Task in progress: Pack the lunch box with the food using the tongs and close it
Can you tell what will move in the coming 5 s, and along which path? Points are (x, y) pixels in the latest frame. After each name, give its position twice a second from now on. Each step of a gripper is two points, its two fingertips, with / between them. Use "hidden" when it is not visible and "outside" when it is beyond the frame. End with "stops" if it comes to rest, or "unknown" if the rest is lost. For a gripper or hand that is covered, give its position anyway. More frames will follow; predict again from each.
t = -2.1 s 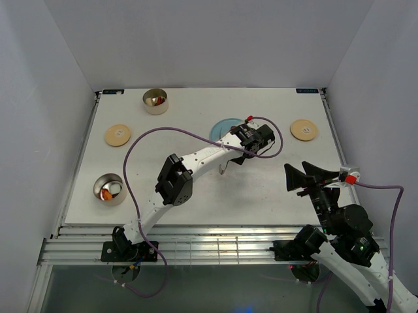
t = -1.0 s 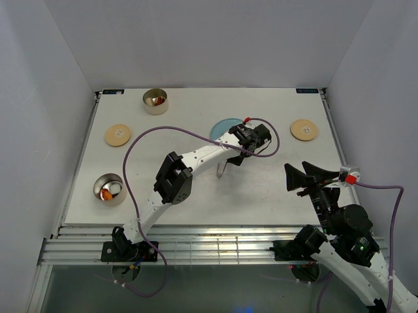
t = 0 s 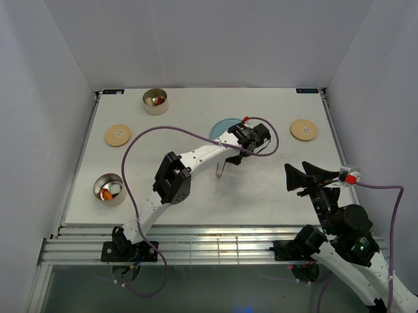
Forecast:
metal tongs: (225, 154) (215, 154) (205, 155) (195, 160) (194, 168) (194, 172) stops
robot's left gripper: (219, 155)/(227, 160) (213, 145)/(220, 147) (202, 151)/(208, 153) (190, 160)/(197, 162) (191, 172)/(198, 174) (187, 178)/(205, 182) (175, 160)/(193, 159) (172, 163)/(187, 161) (175, 164)/(187, 163) (184, 160)/(184, 160) (186, 156)/(186, 156)
robot's right gripper: (287, 163)/(303, 161) (284, 162)/(300, 161) (260, 164)/(277, 161) (250, 166)/(266, 163) (259, 168)/(276, 163) (261, 169)/(279, 165) (245, 168)/(258, 165) (212, 159)/(222, 158) (204, 164)/(212, 163) (202, 166)/(205, 165) (201, 163)/(201, 163)

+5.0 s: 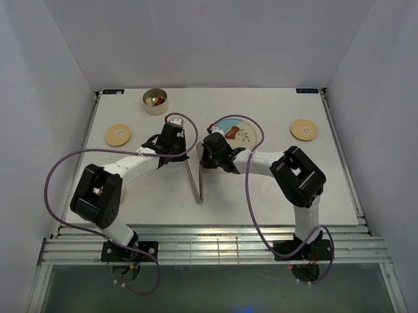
robot's left gripper: (186, 156)/(186, 156) (189, 149)/(189, 149) (183, 153)/(183, 153) (172, 150)/(186, 148) (167, 164)/(183, 160) (171, 167)/(187, 163) (164, 156)/(183, 151) (156, 155)/(176, 151) (157, 160)/(175, 156) stops
robot's right gripper: (201, 163)/(201, 163) (201, 163)/(201, 163) (206, 163)/(206, 163) (206, 163)/(207, 163) (205, 160)/(206, 160) (203, 161)/(206, 161) (199, 160)/(217, 155) (195, 186)/(211, 176) (192, 182)/(209, 173) (187, 179)/(204, 171) (189, 179)/(202, 173)

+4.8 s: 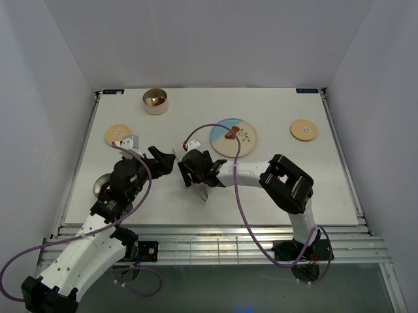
metal tongs: (193, 173) (197, 168) (202, 162) (215, 150) (228, 139) (227, 140) (228, 142) (229, 142) (230, 143) (231, 142) (233, 140)
robot's left gripper: (155, 159)/(173, 155) (156, 158)/(173, 154) (157, 157)/(175, 153) (164, 163)/(180, 160) (163, 163)/(180, 160) (163, 163)/(180, 160) (163, 163)/(179, 160) (162, 162)/(178, 160) stops
robot's right gripper: (188, 178)/(204, 171) (192, 181)/(204, 175) (200, 162)/(211, 156) (224, 146)/(237, 145) (222, 139)/(233, 141) (223, 142)/(233, 145) (223, 143)/(233, 146) (226, 142)/(236, 145) (227, 142)/(235, 146) stops

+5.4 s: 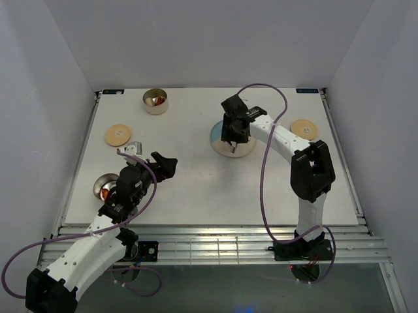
metal tongs: (233, 136) (233, 137) (233, 137) (233, 138) (233, 139) (236, 137) (240, 132) (247, 128) (254, 129) (257, 131) (257, 132)
robot's right gripper: (226, 140)/(237, 142) (226, 138)/(237, 139) (227, 140)/(236, 140) (228, 142)/(235, 142) (230, 142)/(236, 142) (232, 138)/(238, 137) (233, 139)/(243, 137) (247, 131)/(258, 128) (254, 139)/(263, 136) (256, 137)/(265, 133) (256, 136)/(265, 133)

